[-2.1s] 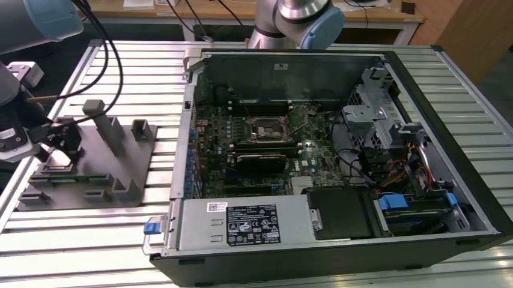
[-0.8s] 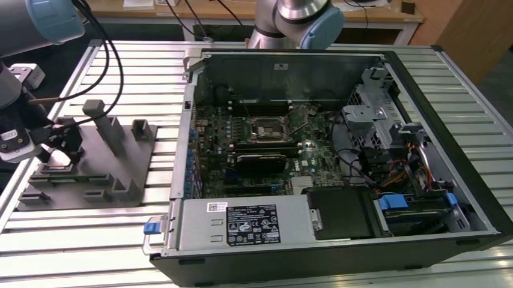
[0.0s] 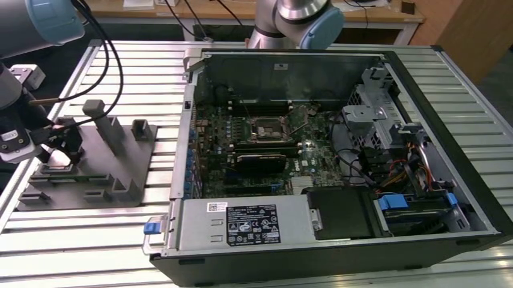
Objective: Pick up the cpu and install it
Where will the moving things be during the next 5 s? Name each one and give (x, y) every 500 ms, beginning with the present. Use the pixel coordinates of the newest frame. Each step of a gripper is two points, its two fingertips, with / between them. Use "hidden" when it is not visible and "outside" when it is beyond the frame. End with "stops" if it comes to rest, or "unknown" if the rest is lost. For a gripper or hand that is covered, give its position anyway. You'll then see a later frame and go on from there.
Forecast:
silver square CPU: (59, 161) (59, 161) (59, 161) (59, 161) (59, 161) (57, 159) (55, 156) (53, 153) (51, 152) stops
gripper: (86, 163)/(60, 163) (86, 163)/(60, 163) (84, 163)/(62, 164) (84, 163)/(63, 164) (84, 163)/(63, 163) (83, 161)/(61, 162) (81, 160)/(60, 160) (79, 158)/(58, 158) (77, 156)/(55, 156) stops

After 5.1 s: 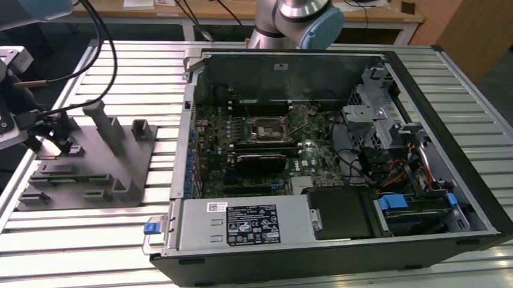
silver square CPU: (48, 150) (46, 147) (43, 144) (40, 142) (37, 138) (34, 136) (31, 132) (25, 126) (22, 123) (20, 121) (18, 119)
gripper: (76, 154)/(53, 154) (74, 151)/(51, 152) (72, 149)/(49, 150) (70, 147)/(47, 147) (67, 143)/(43, 144) (65, 141)/(41, 141) (63, 139)/(39, 140) (57, 132)/(32, 132) (55, 130)/(30, 131) (54, 128)/(28, 129) (52, 126)/(26, 127)

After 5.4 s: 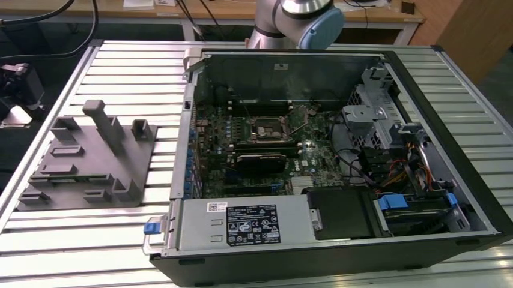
silver square CPU: (16, 118) (14, 115) (12, 113) (10, 110) (8, 108) (7, 105) (5, 103) (3, 100) (1, 97) (0, 94) (0, 91)
gripper: (51, 125)/(25, 125) (49, 123)/(23, 124) (48, 121)/(22, 122) (46, 119)/(19, 120) (44, 117)/(17, 118) (42, 115)/(15, 115) (41, 113)/(13, 113) (38, 109)/(10, 110) (36, 107)/(8, 107) (33, 104)/(5, 105) (30, 101)/(2, 101)

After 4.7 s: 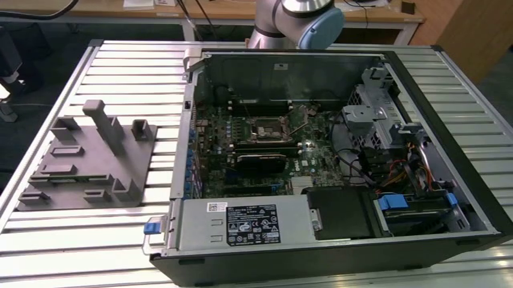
gripper: (32, 103)/(4, 103) (29, 100)/(1, 100) (27, 97)/outside (25, 94)/outside (23, 92)/outside (21, 89)/outside (19, 88)/outside (17, 85)/outside (15, 83)/outside stops

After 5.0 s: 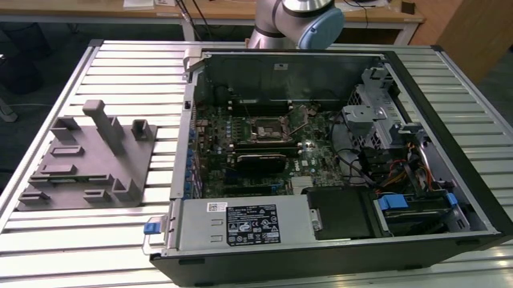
silver square CPU: hidden hidden hidden hidden hidden hidden (7, 66) (13, 66) (21, 66) (31, 66) (39, 66)
gripper: (14, 81)/outside (14, 81)/outside (17, 81)/outside (23, 81)/outside (34, 81)/(3, 81) (40, 81)/(9, 81) (46, 81)/(16, 81) (53, 80)/(22, 81) (60, 80)/(29, 81) (68, 80)/(38, 81) (75, 80)/(45, 81)

